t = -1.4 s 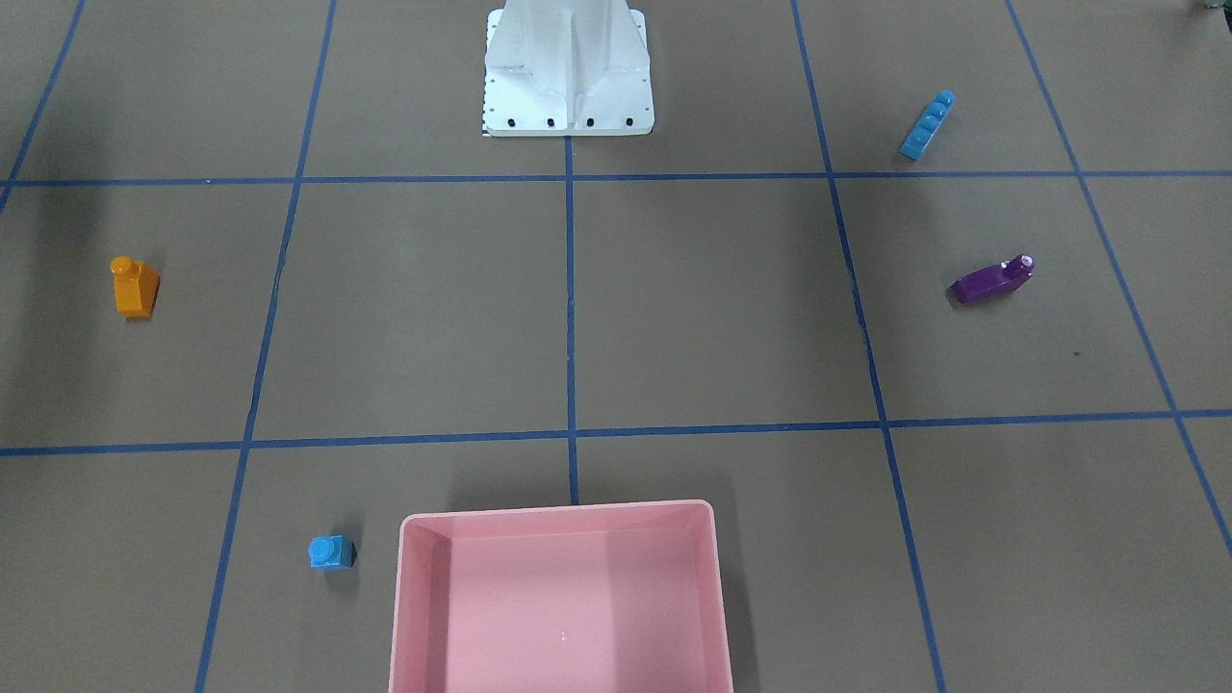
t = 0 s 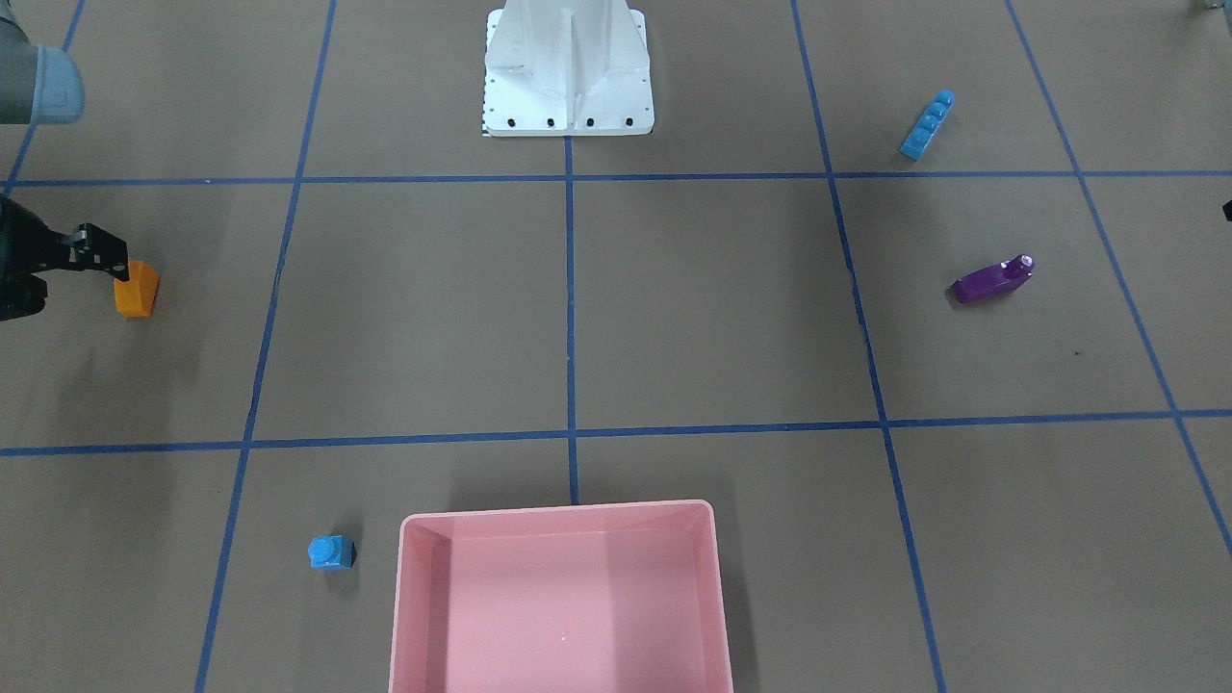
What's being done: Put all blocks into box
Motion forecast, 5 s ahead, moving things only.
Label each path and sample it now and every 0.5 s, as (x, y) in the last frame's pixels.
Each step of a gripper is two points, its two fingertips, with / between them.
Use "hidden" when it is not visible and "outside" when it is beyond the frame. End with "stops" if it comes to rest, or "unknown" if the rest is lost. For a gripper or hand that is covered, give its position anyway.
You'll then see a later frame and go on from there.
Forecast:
orange sloped block: (135, 289) (135, 289) (135, 289) (133, 288) (111, 281) (110, 294) (119, 307) (163, 318) (207, 330) (243, 334) (255, 336)
robot's left gripper: outside/(1230, 217) outside/(1229, 217) outside/(1229, 218) outside/(1229, 217) outside/(1200, 222) (1179, 246)/(1102, 222) (1111, 254)/(1040, 222) (1047, 288)/(989, 246) (1048, 292)/(1002, 247) (1035, 289)/(993, 242) (1028, 290)/(987, 244)
robot's right gripper: (128, 278)/(53, 293) (155, 275)/(83, 289) (169, 273)/(99, 287) (159, 276)/(124, 284) (131, 268)/(104, 273) (101, 274)/(72, 282) (143, 289)/(112, 299) (182, 299)/(151, 309) (229, 312)/(198, 322) (275, 317)/(243, 326) (280, 317)/(249, 326)

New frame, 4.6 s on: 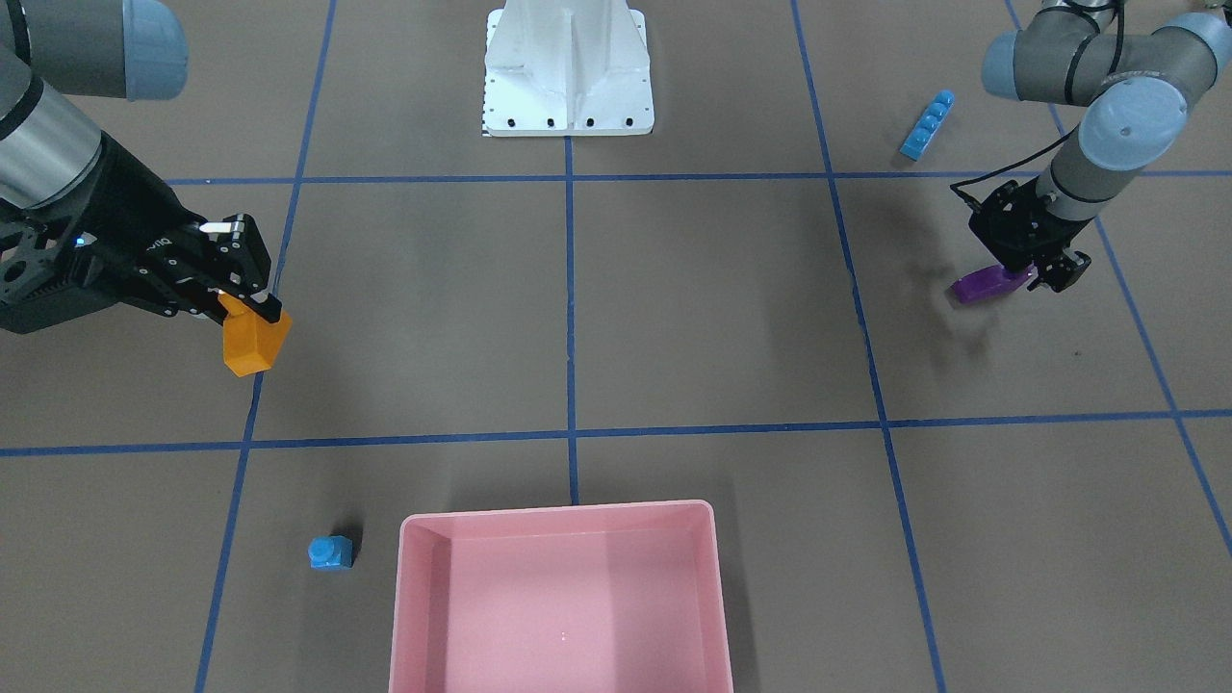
orange sloped block: (252, 335) (255, 337) (266, 347) (286, 370) (378, 491) (448, 577) (478, 596) (500, 590) (512, 587) stops
purple block: (993, 279) (993, 279) (986, 276) (976, 271) (962, 250) (944, 237) (910, 241) (829, 263) (756, 332) (693, 456) (629, 580)
robot's left gripper: (1032, 288)/(990, 242) (1028, 291)/(987, 246) (1022, 287)/(993, 257) (997, 268)/(977, 254) (978, 251)/(956, 236) (963, 240)/(939, 226) (927, 245)/(901, 232) (845, 254)/(817, 245) (731, 309)/(701, 302) (640, 433)/(608, 433) (603, 565)/(572, 573)
robot's right gripper: (278, 317)/(247, 326) (281, 318)/(249, 327) (284, 318)/(252, 328) (311, 350)/(278, 359) (392, 470)/(356, 477) (478, 557)/(443, 565) (499, 574)/(446, 587) (471, 598)/(373, 623) (380, 601)/(278, 638) (329, 590)/(235, 634) (317, 560)/(228, 606)

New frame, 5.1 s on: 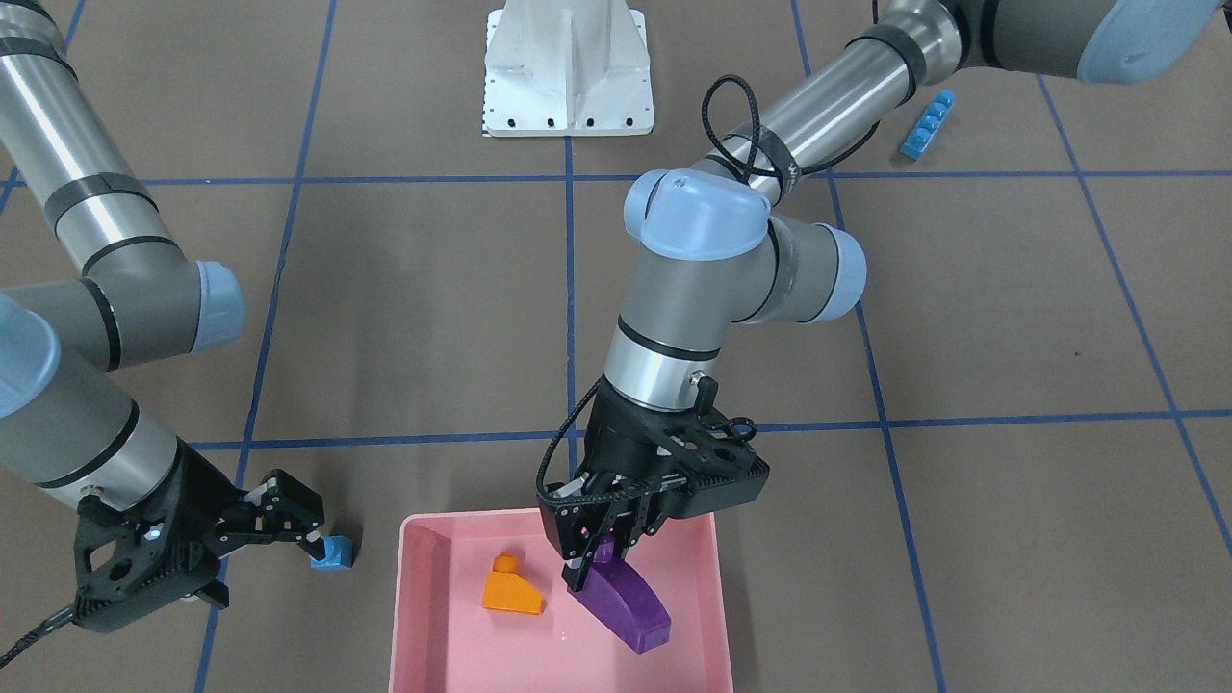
purple block: (620, 599) (593, 634) (574, 660) stops
small blue block: (331, 552) (331, 552) (331, 552) (331, 552) (331, 552) (331, 552) (320, 556) (297, 564) (285, 575) (286, 589) (372, 592)
robot's left gripper: (605, 575)/(574, 583) (624, 584)/(581, 601) (631, 562)/(553, 590) (622, 560)/(543, 587) (615, 558)/(534, 583) (606, 547)/(523, 572) (605, 533)/(521, 557) (716, 392)/(634, 403) (878, 273)/(806, 278) (958, 231)/(887, 231) (987, 195)/(920, 187)
robot's right gripper: (322, 555)/(233, 601) (356, 534)/(272, 575) (363, 529)/(282, 568) (357, 543)/(281, 582) (373, 551)/(298, 588) (372, 546)/(300, 582) (358, 557)/(319, 575) (340, 567)/(311, 581) (303, 577)/(271, 593) (322, 597)/(286, 613) (403, 606)/(366, 620)

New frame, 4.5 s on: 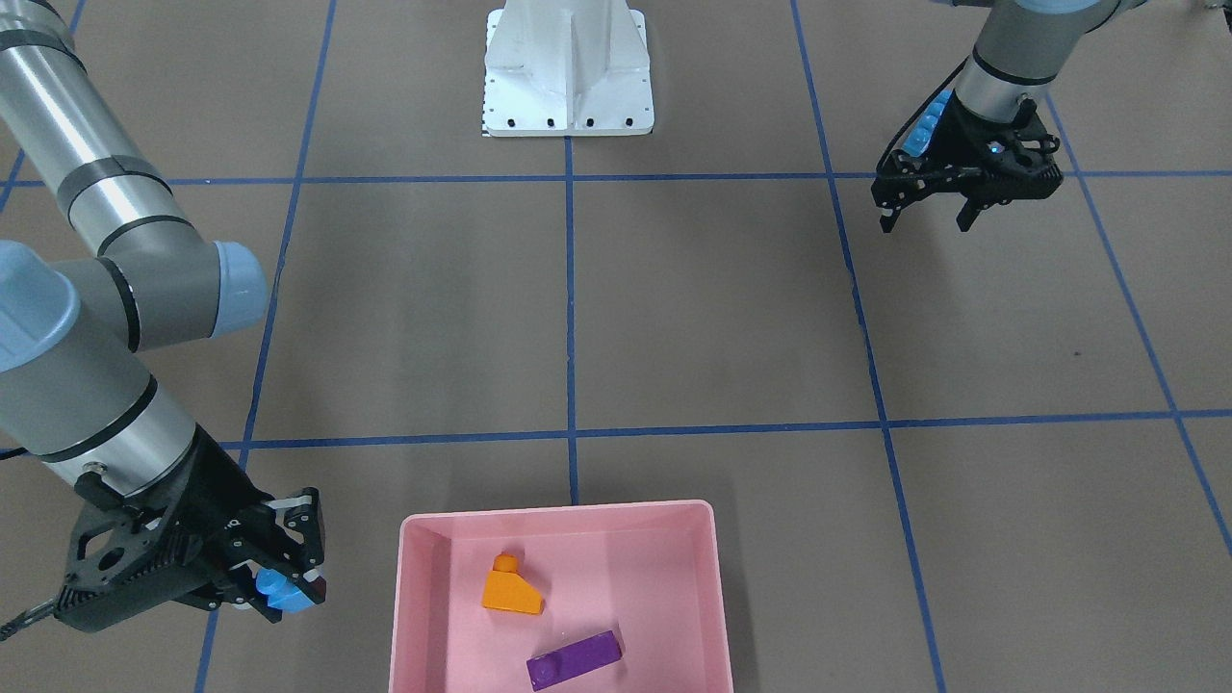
small blue block: (285, 589) (371, 592) (437, 602) (445, 632) (453, 661) (458, 680) stops
long blue block: (926, 125) (926, 125) (926, 125) (926, 125) (926, 125) (926, 125) (926, 125) (926, 125) (926, 116) (927, 98) (921, 100)
robot's left gripper: (957, 231)/(886, 232) (987, 195)/(919, 187) (988, 164)/(926, 151) (982, 143)/(923, 126) (964, 127)/(909, 107) (964, 126)/(911, 106) (961, 131)/(910, 110) (944, 130)/(916, 118) (939, 111)/(920, 103) (941, 90)/(921, 82) (926, 101)/(906, 90)
robot's right gripper: (321, 597)/(285, 613) (402, 606)/(365, 619) (476, 610)/(440, 623) (514, 619)/(477, 632) (544, 619)/(445, 649) (547, 583)/(439, 611) (494, 532)/(381, 560) (429, 514)/(315, 544) (311, 517)/(193, 549) (156, 472)/(48, 503) (67, 409)/outside

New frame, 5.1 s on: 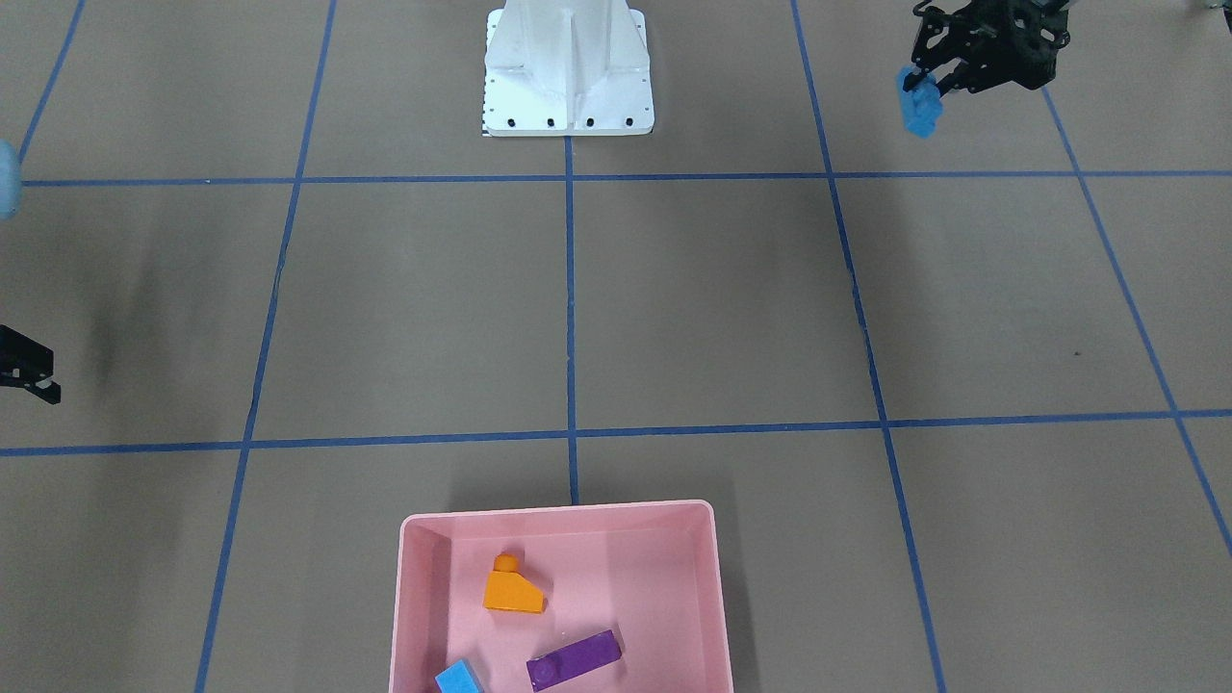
long blue block: (920, 102) (930, 117) (880, 161) (819, 212) (752, 270) (666, 358) (579, 446) (530, 516) (557, 553) (583, 589) (607, 595)
robot's left gripper: (926, 103)/(906, 92) (935, 118)/(914, 107) (939, 135)/(917, 125) (869, 189)/(848, 177) (750, 268)/(725, 258) (642, 355)/(613, 348) (560, 465)/(527, 462) (519, 502)/(487, 502) (515, 537)/(486, 543) (580, 579)/(556, 592) (623, 569)/(561, 608)
robot's right gripper: (57, 398)/outside (1, 292)/outside outside outside outside outside outside outside outside outside outside

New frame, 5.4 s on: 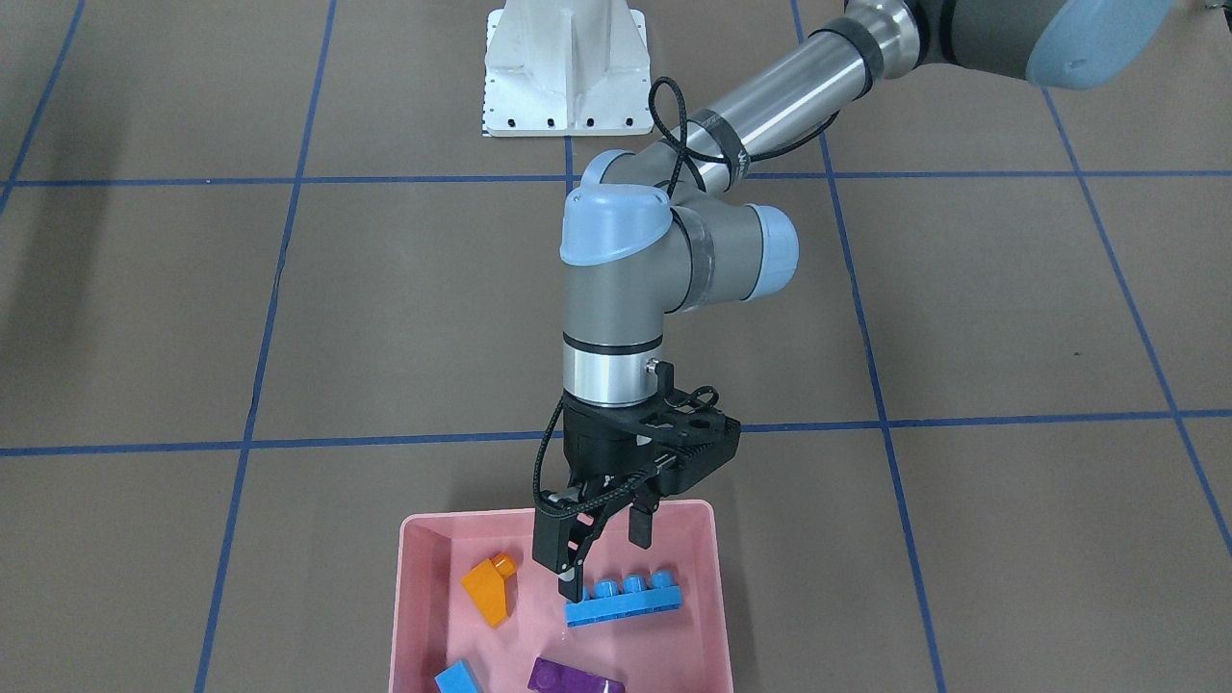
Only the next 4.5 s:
green block: hidden hidden hidden (141, 541) (211, 549) (346, 564) (480, 579) (530, 582) (529, 576) (527, 572)
robot's left gripper: (640, 548)/(575, 595) (763, 519)/(700, 575) (969, 480)/(895, 522) (1072, 427)/(993, 458) (1096, 402)/(1018, 430) (1119, 380)/(1039, 399) (1117, 367)/(1038, 385) (1151, 331)/(1065, 335) outside/(1172, 274) outside/(1210, 237)
robot's right gripper: outside outside outside (28, 477)/outside (317, 597)/(270, 608) (501, 619)/(461, 626) (567, 617)/(505, 626) (586, 599)/(479, 616) (515, 528)/(398, 543) (297, 471)/(172, 493)

